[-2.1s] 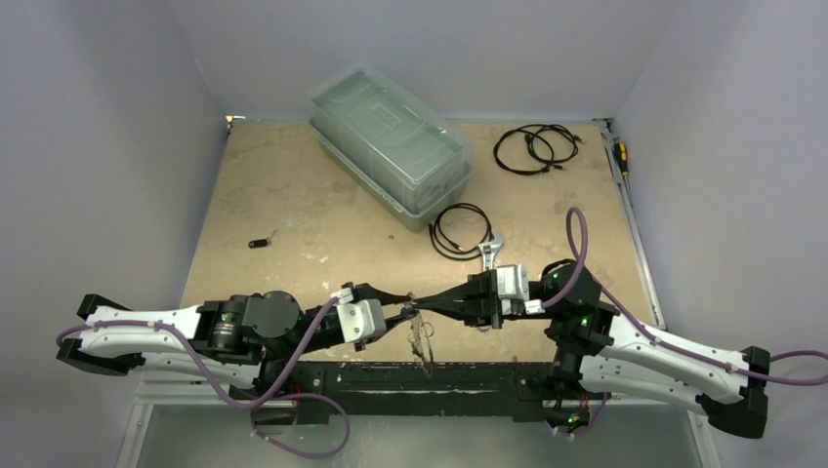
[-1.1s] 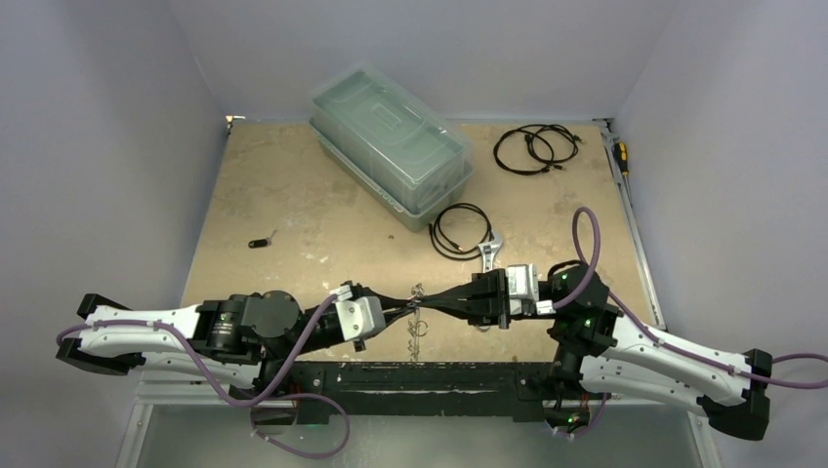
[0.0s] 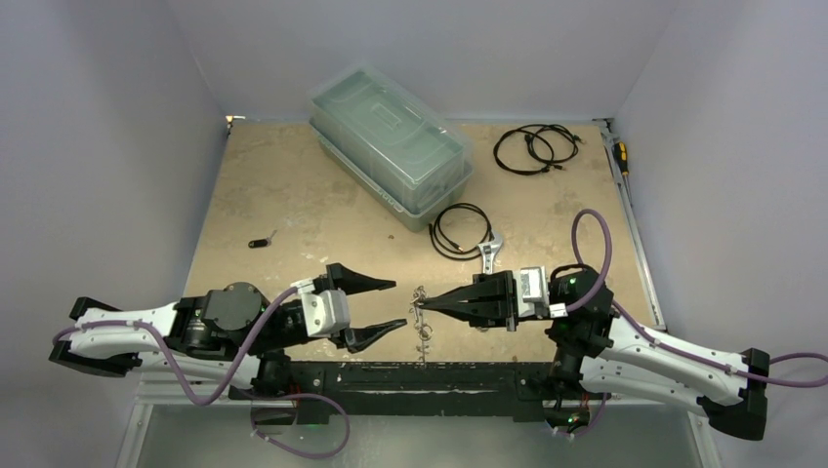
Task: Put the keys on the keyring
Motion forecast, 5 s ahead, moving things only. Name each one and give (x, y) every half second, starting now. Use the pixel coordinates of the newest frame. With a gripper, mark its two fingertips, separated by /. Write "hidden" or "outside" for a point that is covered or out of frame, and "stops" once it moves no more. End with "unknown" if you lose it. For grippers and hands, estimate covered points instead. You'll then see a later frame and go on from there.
key with black tag: hidden (417, 350) hidden hidden hidden (410, 348) (415, 349) (421, 351) (427, 353) (431, 352) (435, 352)
robot's left gripper: (400, 285)/(409, 319) (411, 288)/(418, 312) (417, 293)/(422, 311) (421, 300)/(422, 304) (416, 301)/(416, 303) (411, 308)/(411, 310) (412, 309)/(412, 312) (412, 312)/(413, 314) (411, 311)/(411, 313) (409, 301)/(413, 316) (404, 292)/(410, 312)
robot's right gripper: (421, 303)/(421, 303) (420, 303)/(420, 303) (420, 302)/(420, 302) (420, 302)/(420, 302) (421, 313)/(421, 292) (424, 301)/(425, 263) (414, 311)/(412, 288) (415, 313)/(413, 298) (410, 311)/(409, 303) (413, 306)/(413, 306) (422, 299)/(422, 299)

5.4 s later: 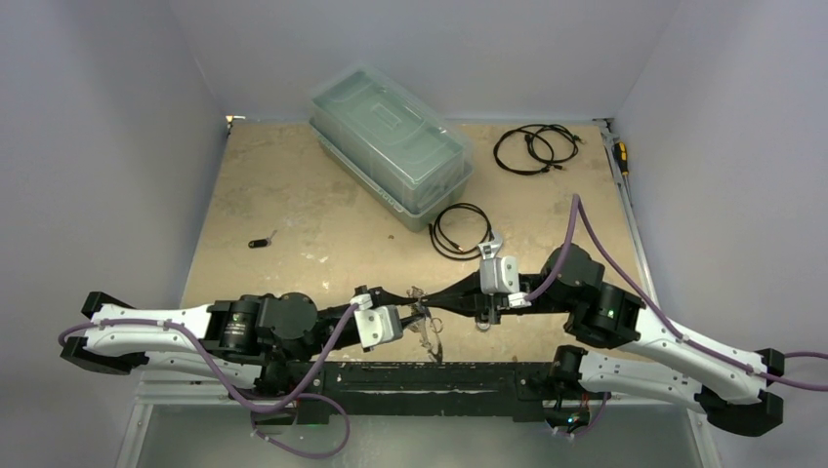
key with green tag: hidden hidden hidden hidden hidden hidden hidden (427, 313) (434, 313) (444, 317) hidden
key with black tag: (439, 352) (427, 352) (415, 352) (403, 353) (419, 351) (433, 349) hidden hidden hidden hidden hidden
robot's right gripper: (421, 299)/(421, 299) (422, 300)/(422, 300) (422, 300)/(422, 300) (421, 300)/(421, 300) (421, 298)/(421, 298) (420, 297)/(420, 297) (419, 299)/(419, 299) (424, 298)/(424, 297) (421, 299)/(421, 298) (422, 298)/(422, 298) (423, 317)/(422, 288)

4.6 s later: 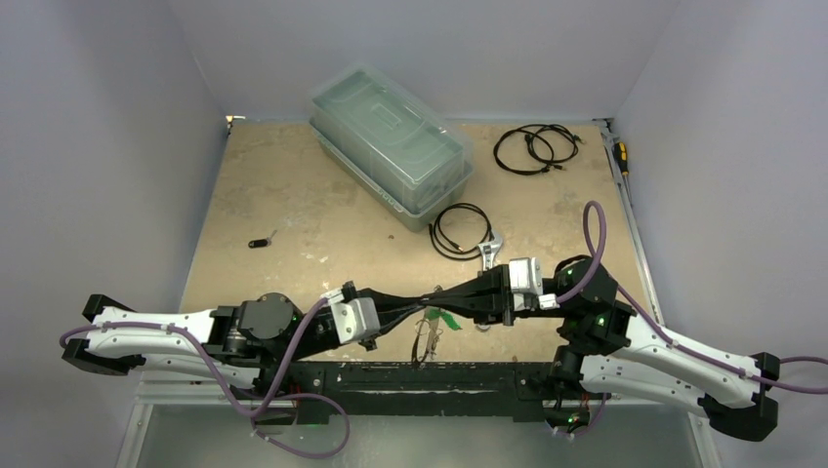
large oval metal keyring: (424, 334) (410, 331) (408, 335) (422, 331) (416, 331) (412, 342) (406, 344) (404, 347) (405, 350) (409, 349) (416, 354)
key with blue tag: hidden hidden hidden (417, 314) (411, 326) (392, 350) (396, 349) (398, 349) (398, 349) (399, 349) hidden
key with red tag: hidden hidden hidden hidden (418, 337) (379, 370) (391, 377) (399, 381) (401, 382) (393, 376) (386, 368)
robot's left gripper: (426, 299)/(427, 301) (416, 303)/(416, 305) (412, 303)/(412, 305) (419, 298)/(420, 301) (412, 309)/(412, 311) (402, 332)/(402, 334) stops
robot's right gripper: (422, 299)/(422, 299) (424, 317)/(423, 282) (420, 309)/(419, 276) (424, 309)/(424, 283) (420, 293)/(425, 269) (411, 319)/(410, 297) (419, 334)/(415, 314) (409, 332)/(406, 313) (404, 332)/(401, 313) (405, 340)/(401, 326) (403, 339)/(400, 330)

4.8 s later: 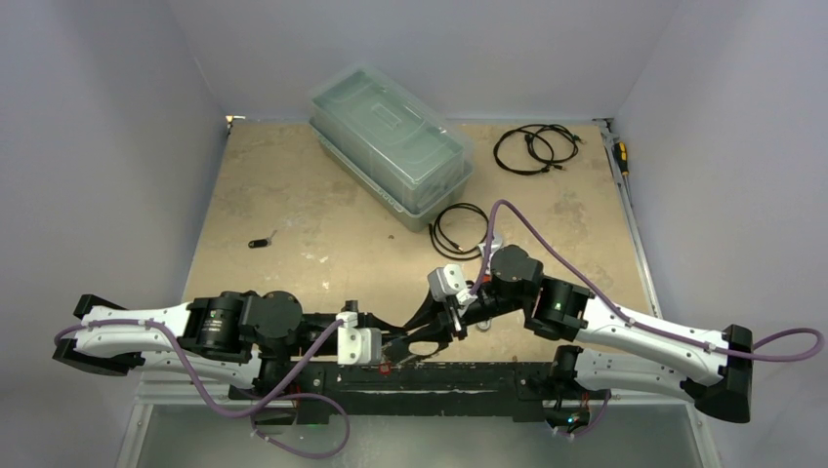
large oval metal keyring: (414, 346) (420, 364) (423, 372) (423, 372) (423, 372) (401, 354) (401, 324) (413, 309) (424, 293) (427, 287) (427, 286)
key with blue tag: hidden (383, 403) (381, 403) (379, 403) (379, 403) (378, 399) (386, 371) (402, 356) (419, 341) (424, 336) (424, 336)
key with red tag: (386, 368) (386, 368) (384, 367) (383, 366) (384, 367) (369, 353) (369, 349) hidden hidden (397, 312) (397, 312)
key with green tag: hidden (396, 339) (396, 339) (396, 339) hidden hidden hidden hidden hidden hidden (383, 299)
key with black tag: hidden (415, 325) hidden hidden hidden hidden hidden hidden hidden hidden (391, 278)
robot's left gripper: (408, 331)/(408, 334) (408, 327)/(408, 329) (394, 292)/(398, 305) (371, 265)/(398, 301) (375, 268)/(401, 303) (366, 262)/(396, 295) (348, 251)/(382, 280) (371, 268)/(398, 303) (371, 268)/(399, 303) (356, 258)/(391, 290) (336, 230)/(374, 247)
robot's right gripper: (402, 339)/(400, 331) (404, 340)/(402, 333) (398, 316)/(403, 292) (409, 357)/(425, 343) (408, 380)/(425, 367) (390, 372)/(411, 357) (388, 310)/(409, 296) (399, 304)/(420, 293) (411, 270)/(434, 263) (424, 222)/(461, 212) (463, 222)/(500, 215)

